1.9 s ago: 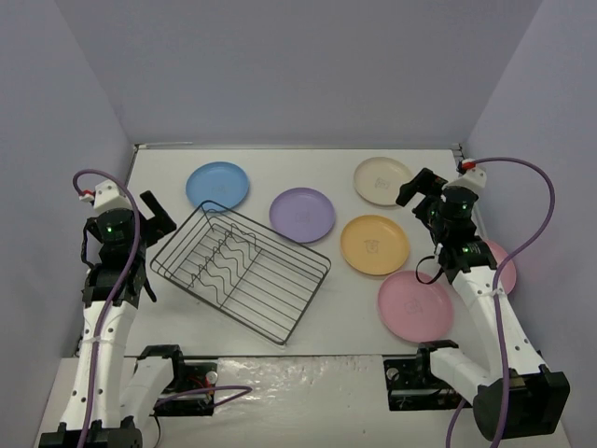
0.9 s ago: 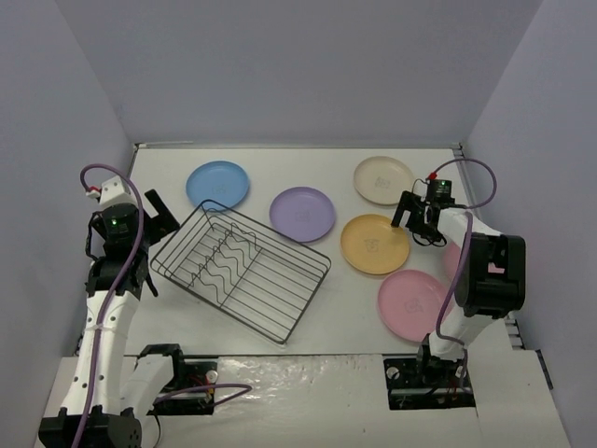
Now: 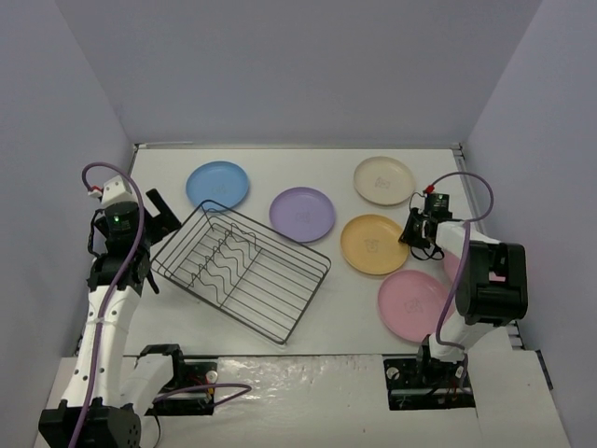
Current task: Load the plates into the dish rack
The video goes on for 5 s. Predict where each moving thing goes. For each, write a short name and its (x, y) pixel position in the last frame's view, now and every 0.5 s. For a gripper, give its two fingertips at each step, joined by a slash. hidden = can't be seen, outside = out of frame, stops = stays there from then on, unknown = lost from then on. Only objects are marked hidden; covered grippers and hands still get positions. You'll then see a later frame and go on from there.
orange plate: (375, 245) (374, 232) (312, 204) (261, 187) (238, 196) (234, 208) (234, 213) (234, 211) (234, 208) (234, 215) (234, 218)
robot's left gripper: (137, 231)/(170, 213) (135, 230)/(168, 212) (133, 231)/(167, 212) (131, 233)/(165, 214) (130, 233)/(163, 214) (126, 235)/(160, 214) stops
robot's right gripper: (400, 240)/(405, 243) (408, 230)/(410, 230) (362, 152)/(365, 152) (265, 176)/(266, 174) (243, 181)/(244, 179) (239, 194)/(240, 193) (237, 195)/(238, 193) (237, 188)/(238, 187) (234, 193)/(235, 192) (232, 204)/(233, 202) (238, 203)/(239, 201)

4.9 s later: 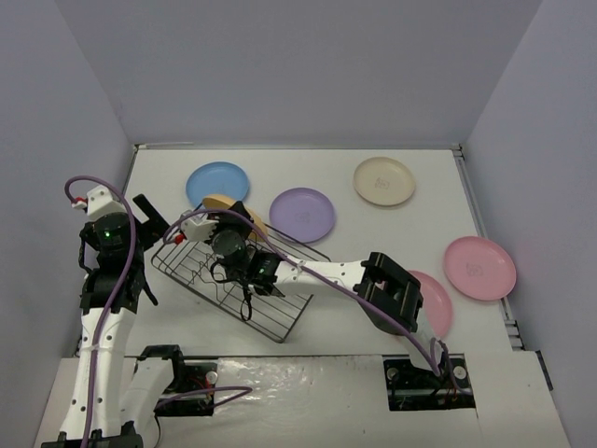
orange plate: (234, 218) (236, 217) (236, 219) (239, 220) (244, 221) (248, 221) (246, 223) (239, 225) (233, 223) (229, 222) (226, 224)
robot's right gripper: (237, 204)/(238, 202) (244, 199)/(245, 197) (241, 204)/(242, 202) (243, 207)/(245, 205) (251, 211)/(253, 209) (260, 220)/(263, 218) (259, 233)/(262, 231) (257, 237)/(260, 235) (252, 226)/(255, 223) (246, 225)/(250, 220) (239, 241)/(251, 228)

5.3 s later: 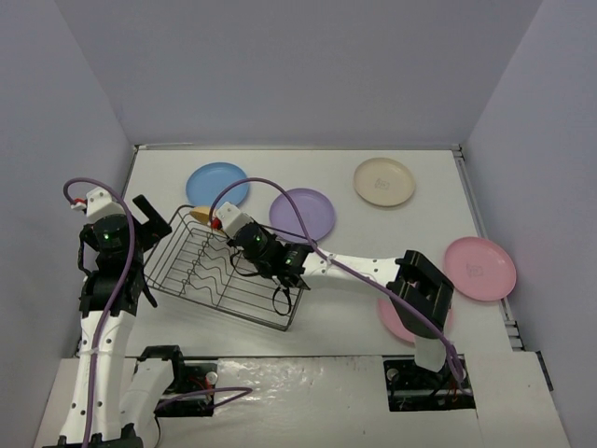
orange plate: (224, 225) (216, 228) (213, 220) (210, 215) (215, 225) (217, 233) (219, 241) (222, 242) stops
wire dish rack: (230, 268) (232, 274) (241, 275) stops
robot's right gripper: (247, 232)/(251, 229) (245, 226)/(247, 223) (236, 210)/(239, 207) (244, 216)/(246, 213) (249, 220)/(251, 217) (246, 226)/(248, 224) (239, 244)/(255, 226) (252, 211)/(284, 189) (397, 165)/(425, 180) (392, 193)/(415, 207) (405, 196)/(407, 197)

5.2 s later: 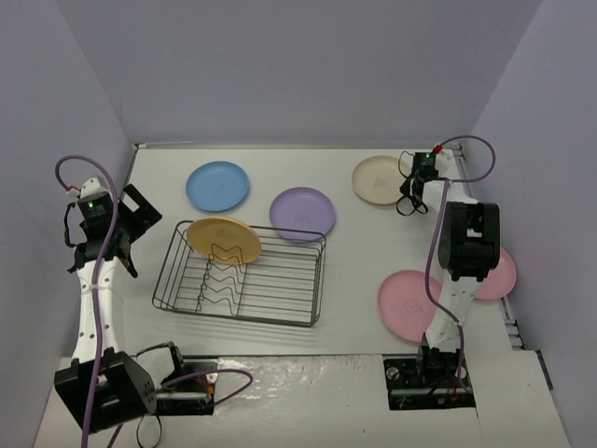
cream plate: (382, 180) (371, 133) (286, 199) (239, 242) (217, 253) (218, 246) stops
robot's right gripper: (408, 193)/(410, 195) (405, 139)/(408, 139) (306, 171)/(307, 168) (248, 213)/(248, 210) (226, 232)/(226, 230) (222, 235)/(223, 233) (220, 236)/(220, 234) (218, 244)/(217, 243) (219, 241)/(220, 239) (219, 243)/(221, 239) (214, 246)/(216, 239)

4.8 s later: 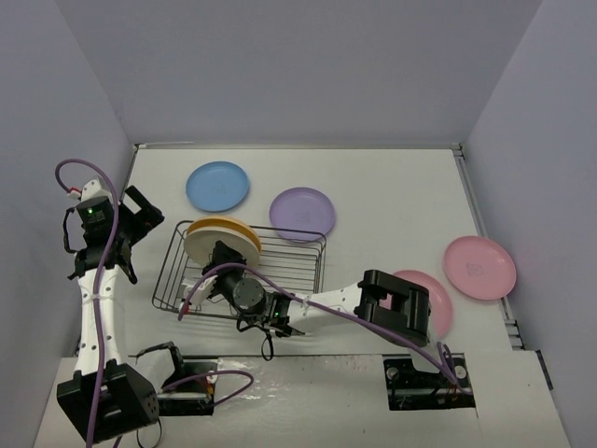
purple plate: (302, 215) (302, 215) (302, 215) (302, 215) (302, 215) (302, 215) (322, 202) (279, 175) (234, 210) (215, 251) (216, 247)
robot's right gripper: (215, 247)/(216, 242) (207, 235)/(217, 215) (333, 130)/(370, 123) (333, 179)/(359, 186) (320, 202)/(344, 208) (321, 210)/(329, 212) (346, 206)/(348, 206) (319, 147)/(321, 146) (246, 200)/(247, 198) (219, 235)/(220, 233) (216, 228)/(216, 226)

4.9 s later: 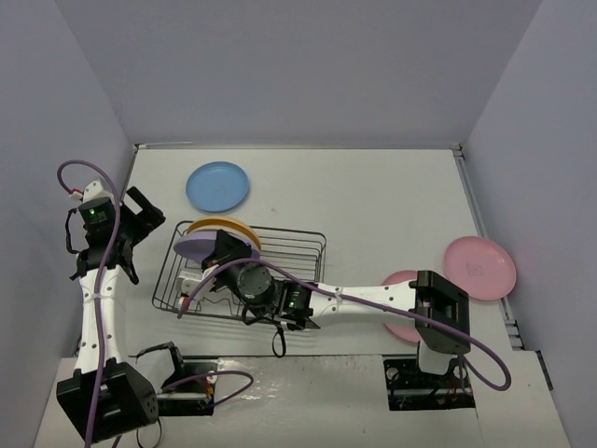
robot's left gripper: (131, 233)/(159, 211) (131, 233)/(159, 212) (131, 234)/(159, 212) (131, 234)/(159, 212) (131, 234)/(159, 213) (130, 225)/(158, 204) (147, 193)/(174, 177) (162, 179)/(190, 169) (146, 183)/(173, 172) (169, 195)/(192, 184) (181, 191)/(201, 187)
robot's right gripper: (217, 232)/(218, 230) (215, 227)/(215, 226) (215, 231)/(216, 229) (215, 236)/(215, 235) (217, 248)/(223, 229) (220, 224)/(243, 190) (313, 186)/(349, 173) (354, 193)/(387, 193) (350, 190)/(384, 189) (336, 178)/(372, 175) (336, 182)/(372, 178)

